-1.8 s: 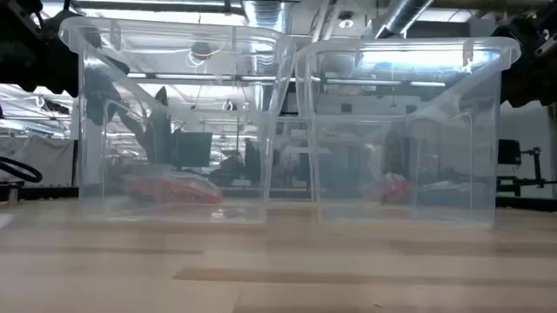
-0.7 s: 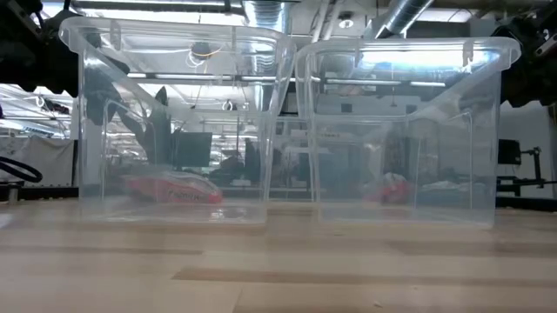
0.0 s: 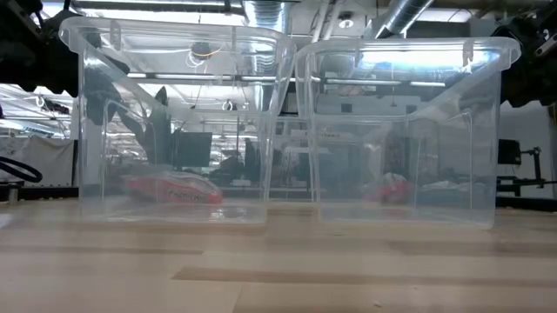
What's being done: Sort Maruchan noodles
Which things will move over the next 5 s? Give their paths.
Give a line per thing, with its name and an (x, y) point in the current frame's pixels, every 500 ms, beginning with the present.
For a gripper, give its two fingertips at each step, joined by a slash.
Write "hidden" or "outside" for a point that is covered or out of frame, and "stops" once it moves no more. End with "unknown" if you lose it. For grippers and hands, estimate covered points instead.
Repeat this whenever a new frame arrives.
orange ramen packet: (173, 188) (173, 188) (173, 188) (176, 185) (179, 182) (188, 157) (236, 77) (305, 105) (306, 177) stops
robot's left gripper: (128, 71)/(128, 71) (140, 36)/(140, 36) (154, 84)/(160, 78) (154, 158)/(178, 147) (161, 187)/(182, 180) (182, 141)/(183, 140) (225, 56)/(225, 56) (301, 83)/(303, 82) (303, 44)/(313, 25) outside outside
robot's right gripper: (446, 105)/(443, 108) (446, 105)/(443, 108) (446, 105)/(443, 108) (446, 105)/(443, 108) (446, 105)/(443, 108) (446, 105)/(443, 108) (446, 105)/(443, 108) (446, 104)/(443, 108) (446, 104)/(442, 107) (451, 16)/(449, 21) (417, 110)/(421, 113)

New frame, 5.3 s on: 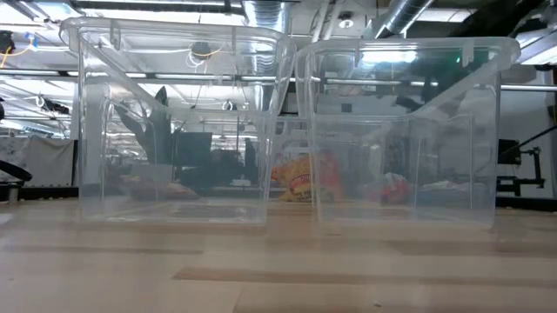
red-orange ramen packet: (387, 189) (387, 189) (387, 182) (365, 82) (352, 159) (348, 177) stops
robot's right gripper: (403, 154)/(422, 162) (383, 181)/(405, 191) (391, 183)/(392, 184) (371, 80)/(371, 80) (343, 89)/(351, 98) outside/(396, 18) outside outside/(424, 23) outside/(420, 35) (415, 3)/(421, 42) (415, 3)/(421, 42)

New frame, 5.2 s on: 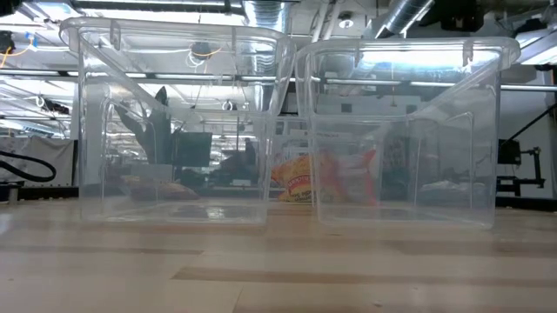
orange ramen packet: hidden hidden hidden (280, 74) (286, 93) (290, 148) (291, 161) stops
maroon ramen packet: (158, 188) (158, 188) (158, 188) (158, 188) (158, 188) (158, 188) (158, 188) (158, 188) (158, 188) (158, 187) (174, 142)
robot's left gripper: outside outside outside (276, 25)/(276, 25) (296, 68)/(297, 67) (286, 58)/(293, 37) (184, 77)/(202, 60) (116, 162)/(148, 153) (118, 183)/(149, 172) (136, 183)/(139, 181) (162, 137)/(162, 137)
robot's right gripper: (415, 3)/(421, 42) (415, 3)/(421, 42) outside/(389, 35) outside stops

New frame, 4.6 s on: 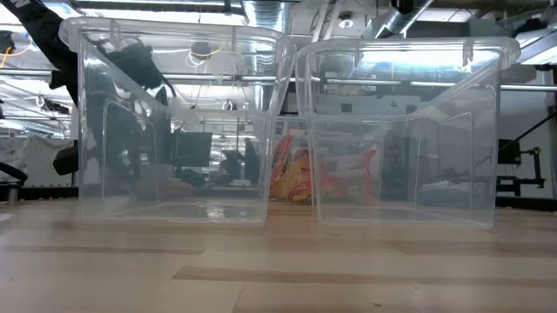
maroon ramen packet: (158, 187) (178, 130) (200, 33) (202, 56) (182, 175) stops
maroon ramen packet: (446, 191) (446, 191) (446, 191) (446, 191) (446, 191) (446, 191) (446, 191) (439, 181) (416, 147) (377, 89) (338, 30)
robot's left gripper: (139, 179)/(141, 178) (163, 124)/(163, 124) (190, 30)/(190, 30) (199, 45)/(198, 41) (208, 17)/outside outside outside stops
robot's right gripper: outside outside outside outside (370, 35)/(387, 53) (416, 146)/(444, 152) (421, 180)/(448, 179) (436, 202)/(449, 200) (423, 141)/(423, 141) (398, 91)/(398, 91) (352, 21)/(352, 22)

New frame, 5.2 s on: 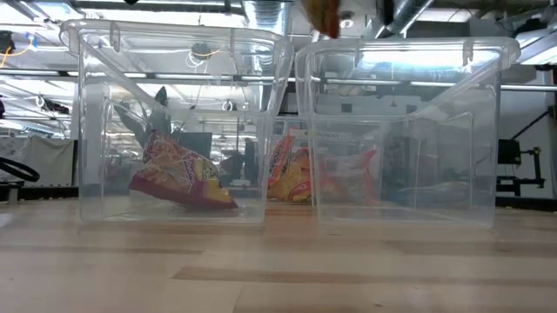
maroon ramen packet: (182, 175) (187, 178) (192, 180) stops
maroon ramen packet: (322, 7) (257, 87) (192, 167) (179, 183) stops
robot's right gripper: outside (243, 4)/(243, 5) outside/(251, 17) outside outside outside outside outside outside outside outside

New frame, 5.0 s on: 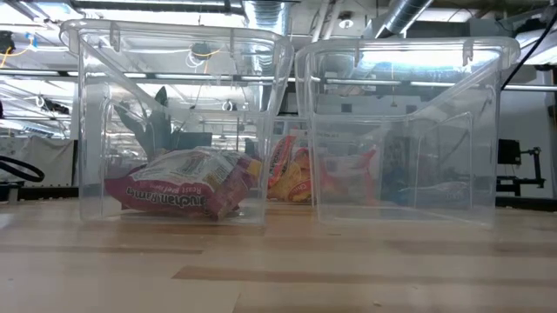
maroon ramen packet: hidden hidden hidden (238, 4) (224, 76) (210, 148) stops
robot's right gripper: outside outside outside outside outside outside outside outside (432, 89)/(464, 91) (437, 162)/(476, 168) (440, 196)/(477, 206)

